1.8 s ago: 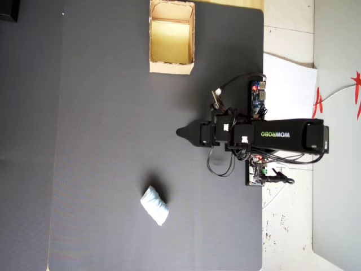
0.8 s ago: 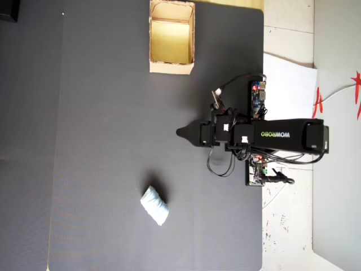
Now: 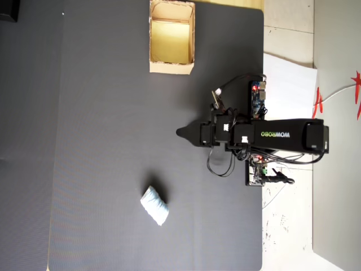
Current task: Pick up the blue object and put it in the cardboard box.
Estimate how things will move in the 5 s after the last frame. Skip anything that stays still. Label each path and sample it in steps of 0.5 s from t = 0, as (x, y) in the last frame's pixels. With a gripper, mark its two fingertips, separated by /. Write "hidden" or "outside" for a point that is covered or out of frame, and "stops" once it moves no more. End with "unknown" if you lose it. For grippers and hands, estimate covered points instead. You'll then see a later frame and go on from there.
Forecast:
black robot gripper: (177, 132)/(180, 133) (177, 132)/(180, 133) (177, 132)/(180, 133) (177, 132)/(180, 133) (177, 132)/(180, 133) (178, 147)/(181, 147) (182, 171)/(186, 170) (183, 178)/(187, 176) (179, 183)/(185, 179) (164, 199)/(178, 190) (153, 208)/(170, 197)

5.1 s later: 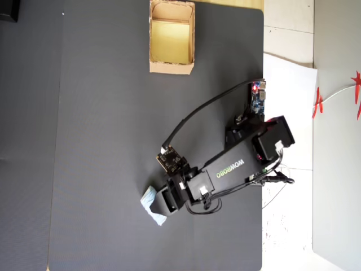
light blue yarn spool: (155, 205) (155, 205) (142, 211) (134, 190) (145, 122) (157, 72) (163, 48) (166, 33) stops
black robot gripper: (151, 209)/(169, 198) (145, 213)/(162, 202) (134, 215)/(151, 206) (127, 190)/(144, 185) (141, 116)/(154, 123) (158, 63)/(167, 79) (170, 35)/(175, 57) (174, 17)/(177, 41) (170, 72)/(175, 84) (170, 117)/(176, 120) (175, 125)/(179, 127)

